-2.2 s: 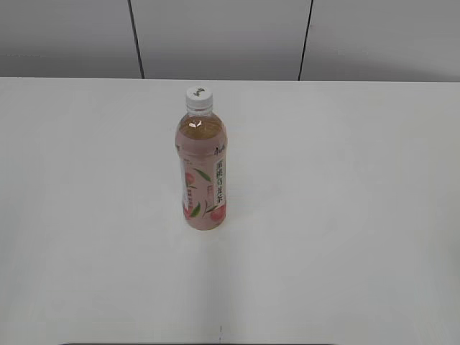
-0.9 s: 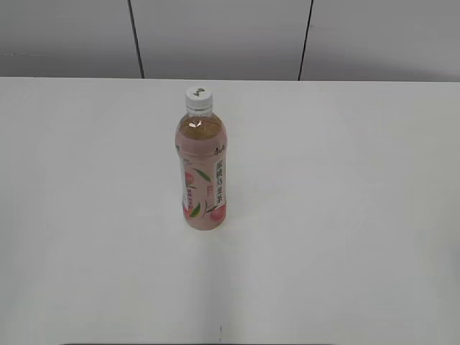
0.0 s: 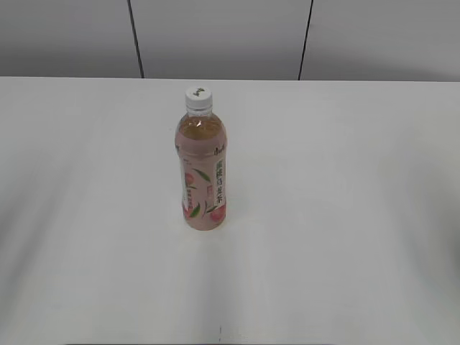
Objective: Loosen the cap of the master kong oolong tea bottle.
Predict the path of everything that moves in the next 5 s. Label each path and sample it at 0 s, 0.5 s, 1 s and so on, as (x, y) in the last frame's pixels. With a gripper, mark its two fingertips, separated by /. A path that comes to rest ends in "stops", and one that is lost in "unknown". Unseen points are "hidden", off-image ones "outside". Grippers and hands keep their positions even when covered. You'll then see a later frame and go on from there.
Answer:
robot's left gripper: outside outside outside outside outside outside outside outside outside outside (61, 109)/(88, 125)

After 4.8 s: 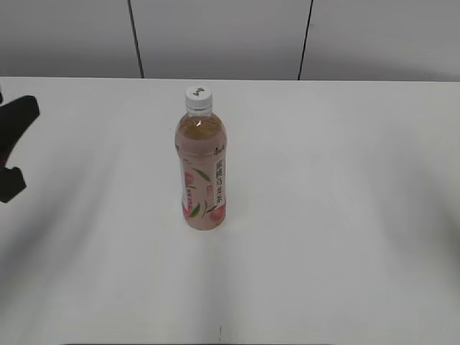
robot's left gripper: outside/(22, 95) (110, 153)/(131, 171) (128, 171)/(147, 186) (137, 168)/(155, 187) (138, 166)/(156, 186) (138, 163)/(155, 181) (129, 157)/(154, 178) (145, 171)/(167, 193) (169, 160)/(191, 183) (183, 139)/(204, 160) (201, 134)/(223, 156)

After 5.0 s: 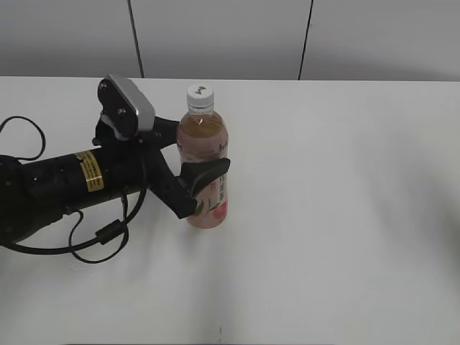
pink oolong tea bottle: (203, 165) (206, 167) (209, 170) (215, 177) (215, 177) (214, 177) (209, 175) (207, 174) (206, 173) (204, 173) (201, 171)
white bottle cap: (201, 96) (203, 99) (206, 102) (215, 111) (214, 110) (214, 109) (208, 108) (206, 107) (205, 107) (203, 107) (201, 106)
robot's left gripper: (201, 133)/(222, 156) (204, 140)/(222, 157) (209, 144)/(226, 163) (217, 154)/(232, 175) (216, 153)/(231, 174) (216, 153)/(231, 174) (209, 150)/(224, 171) (207, 150)/(223, 170) (207, 150)/(223, 170) (204, 148)/(220, 169) (203, 148)/(219, 168)
robot's right gripper: outside outside (436, 94)/outside (363, 91)/(385, 91) (282, 60)/(310, 59) (272, 70)/(300, 70) (272, 70)/(300, 70) (272, 70)/(300, 70) (271, 70)/(299, 71) (242, 49)/(272, 46) (197, 70)/(228, 62)

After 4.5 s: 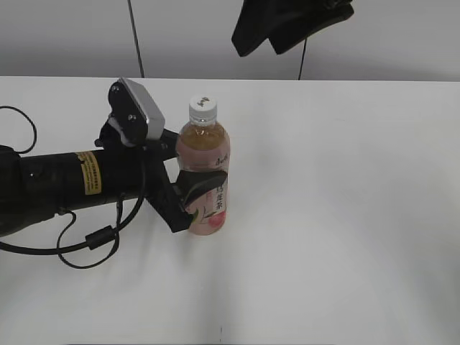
pink oolong tea bottle: (204, 172) (200, 171) (197, 170) (193, 170) (190, 168) stops
robot's left gripper: (204, 148)/(220, 169) (203, 148)/(219, 168) (195, 145)/(211, 166) (193, 145)/(209, 166) stops
robot's right gripper: (241, 48)/(271, 45) (197, 71)/(228, 62) (199, 76)/(229, 65) (187, 92)/(218, 83) (185, 85)/(216, 76) (191, 82)/(224, 76) (173, 98)/(209, 99) (183, 96)/(219, 97) (178, 105)/(214, 106) (184, 105)/(208, 106) (186, 108)/(207, 104)

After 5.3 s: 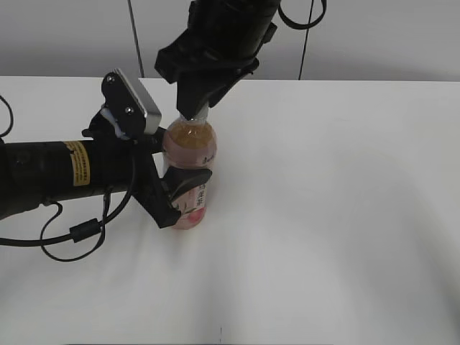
pink oolong tea bottle: (190, 168) (190, 168) (188, 168) (188, 167) (189, 167) (195, 153) (198, 142) (192, 156) (189, 163) (191, 166) (194, 168)
white bottle cap: (194, 106) (193, 106) (190, 104) (188, 106) (196, 81) (247, 48) (305, 87) (327, 155) (318, 189) (310, 197) (306, 202)
robot's left gripper: (191, 144)/(207, 166) (191, 144)/(207, 166) (190, 144)/(206, 165) (190, 145)/(206, 167) (191, 145)/(206, 167) (196, 136)/(213, 157) (196, 119)/(215, 136) (192, 136)/(210, 154) (190, 140)/(207, 158) (195, 145)/(212, 162) (196, 145)/(214, 162)
robot's right gripper: (188, 111)/(204, 101) (195, 113)/(201, 97) (198, 111)/(189, 92) (195, 112)/(173, 97) (208, 86)/(186, 70) (256, 55)/(248, 34) (301, 80)/(312, 70) (326, 175)/(339, 166) (313, 202)/(325, 193) (306, 198)/(318, 190) (296, 210)/(318, 196)

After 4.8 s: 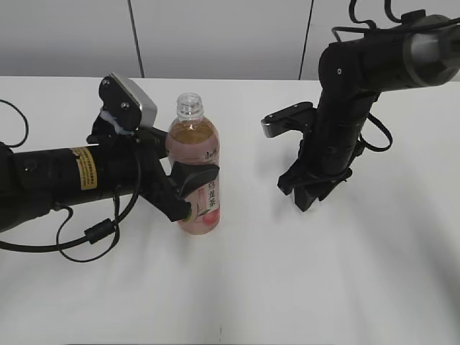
robot's left gripper: (196, 146)/(214, 162) (197, 140)/(216, 160) (185, 127)/(208, 149) (143, 118)/(169, 137) (87, 93)/(118, 107) (26, 109)/(63, 121) outside/(19, 146) outside stops
robot's right gripper: (302, 207)/(315, 198) (294, 213)/(321, 195) (296, 214)/(322, 197) (298, 183)/(326, 166) (319, 173)/(356, 159) (364, 214)/(405, 196) (388, 221)/(433, 202) outside outside outside outside

